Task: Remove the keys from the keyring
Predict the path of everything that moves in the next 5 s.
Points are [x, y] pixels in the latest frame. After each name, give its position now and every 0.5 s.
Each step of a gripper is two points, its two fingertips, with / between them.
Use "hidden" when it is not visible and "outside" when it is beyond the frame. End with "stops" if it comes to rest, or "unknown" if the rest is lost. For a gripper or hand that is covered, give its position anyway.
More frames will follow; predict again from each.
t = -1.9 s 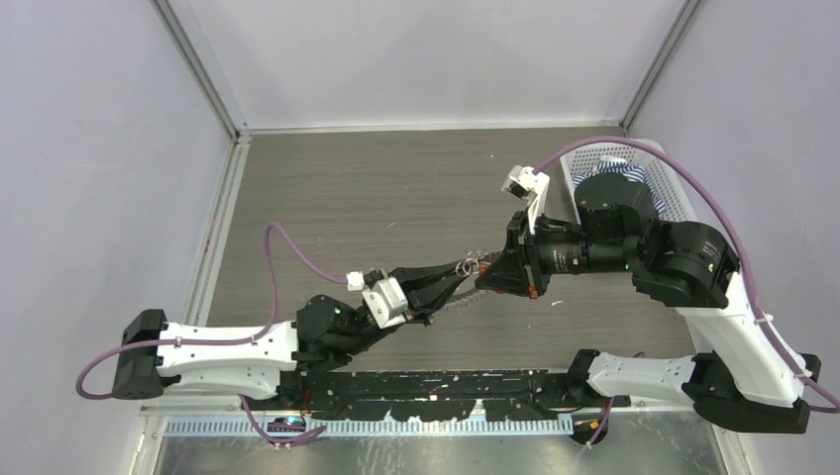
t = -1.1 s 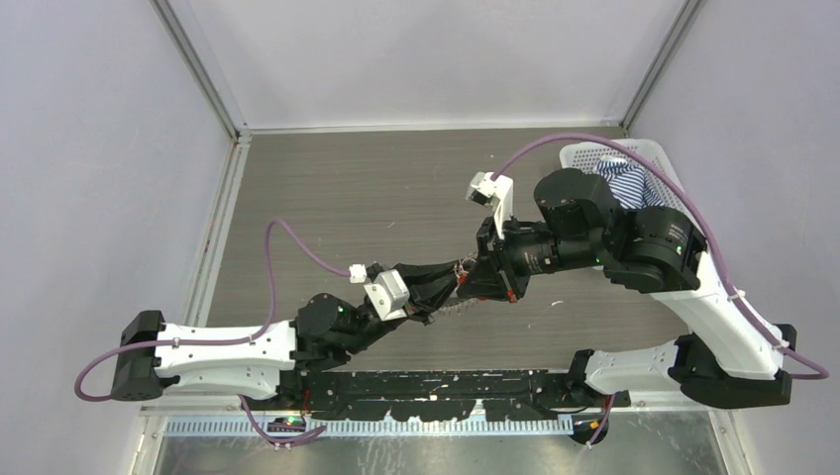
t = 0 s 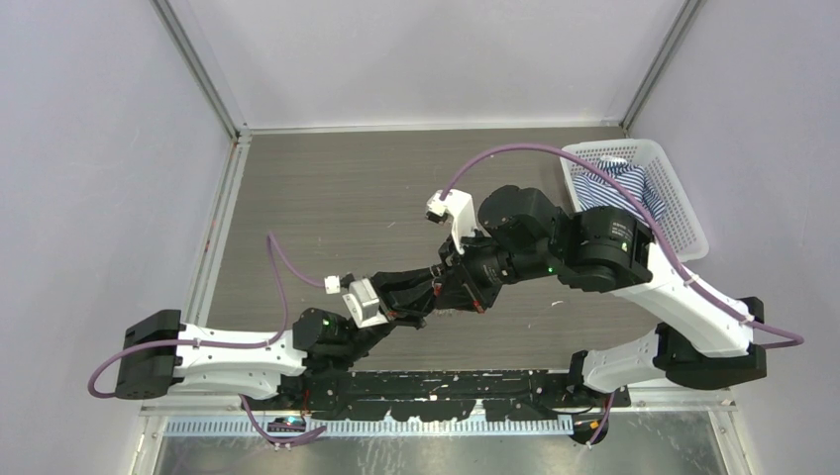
metal ring disc with keyrings: [442, 289] [441, 287] [439, 286] [436, 283] [433, 283] [430, 284] [427, 285] [424, 286] [429, 283] [428, 279] [435, 269]
robot's left gripper: [452, 261]/[455, 266] [442, 262]/[446, 267] [437, 263]/[440, 268] [445, 255]/[449, 259] [436, 255]/[439, 259] [433, 259]/[437, 262] [432, 262]/[435, 266] [434, 256]/[437, 259] [435, 249]/[439, 252] [441, 244]/[445, 247] [436, 242]/[440, 245]
robot's right gripper: [438, 303]/[438, 302] [434, 303]/[435, 302] [438, 298]/[439, 297] [438, 296]/[439, 296] [435, 294]/[435, 294] [439, 290]/[439, 290] [447, 281]/[447, 281] [450, 277]/[451, 276] [447, 270]/[448, 270] [439, 274]/[439, 273] [433, 278]/[433, 277]

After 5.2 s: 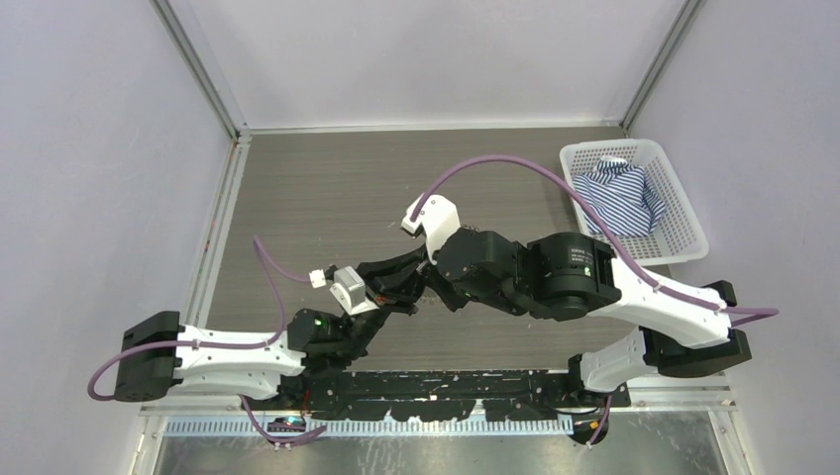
metal ring disc with keyrings: [440, 264] [441, 261] [440, 257] [442, 265] [472, 308] [452, 323] [455, 325] [457, 326] [456, 323] [454, 315] [450, 305]
robot's left gripper: [431, 243]/[435, 246] [432, 244]/[435, 248] [432, 236]/[436, 239] [423, 235]/[442, 249] [454, 281]/[466, 315] [456, 293]/[462, 334] [471, 302]/[474, 341] [474, 310]/[476, 327] [476, 305]/[476, 309] [466, 284]/[467, 288] [457, 274]/[459, 278]
robot's right gripper: [426, 279]/[427, 279] [428, 280]/[428, 280] [437, 269]/[437, 268] [450, 271]/[451, 271] [468, 289]/[468, 288] [468, 313]/[468, 312] [466, 319]/[466, 318] [466, 319]/[466, 318] [467, 315]/[468, 315] [467, 312]/[467, 311] [469, 297]/[469, 296]

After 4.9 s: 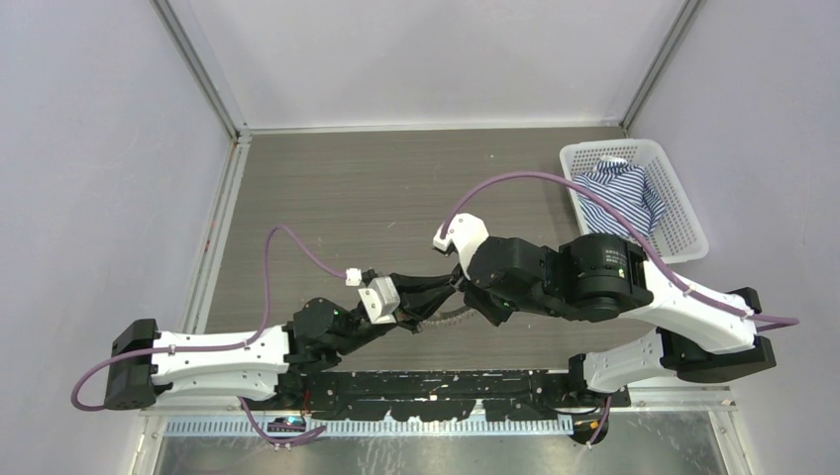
metal ring disc with keyrings: [450, 306] [448, 304] [447, 309] [446, 324] [446, 334] [443, 342] stops
robot's left gripper: [458, 276]/[460, 279] [460, 273]/[463, 276] [458, 290]/[460, 292] [444, 289]/[447, 290] [422, 297]/[433, 300] [413, 298]/[429, 302] [399, 300]/[411, 299] [414, 300]/[423, 299] [421, 305]/[429, 305] stops
robot's right gripper: [469, 299]/[470, 298] [466, 298]/[466, 297] [467, 299]/[468, 298] [448, 301]/[449, 301] [437, 309]/[438, 309] [427, 313]/[428, 313] [427, 322]/[428, 322] [430, 328]/[431, 328] stops

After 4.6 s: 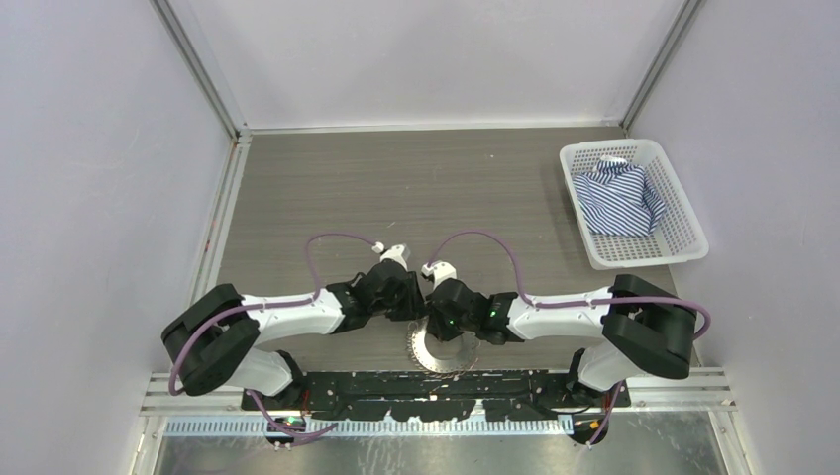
robot's left gripper: [420, 310]/[428, 309] [422, 311]/[430, 310] [422, 311]/[427, 311] [423, 309]/[424, 309] [418, 305]/[418, 304] [414, 309]/[414, 309] [412, 310]/[412, 310] [409, 312]/[413, 309] [406, 299]/[413, 299] [421, 299]/[424, 303] [433, 311]/[435, 316]

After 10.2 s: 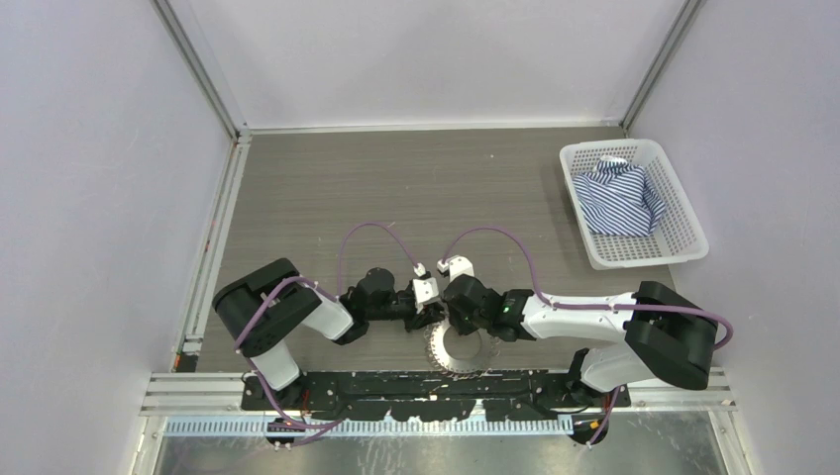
metal ring disc with keyrings: [462, 345] [462, 345] [462, 345] [463, 343] [463, 334] [457, 317] [456, 302] stops
robot's left gripper: [444, 310]/[446, 317] [449, 306]/[450, 313] [448, 310]/[449, 317] [449, 315]/[449, 316] [447, 302]/[447, 303] [445, 289]/[446, 290] [440, 282]/[443, 289] [440, 283]/[443, 291] [446, 290]/[449, 297] [449, 284]/[451, 289] [450, 287]/[450, 288]
robot's right gripper: [454, 319]/[455, 318] [454, 319]/[455, 319] [454, 319]/[455, 319] [455, 316]/[456, 316] [458, 311]/[459, 310] [456, 290]/[457, 289] [455, 283]/[456, 282] [452, 289]/[453, 288] [451, 290]/[452, 289] [450, 292]/[451, 291] [459, 290]/[460, 290]

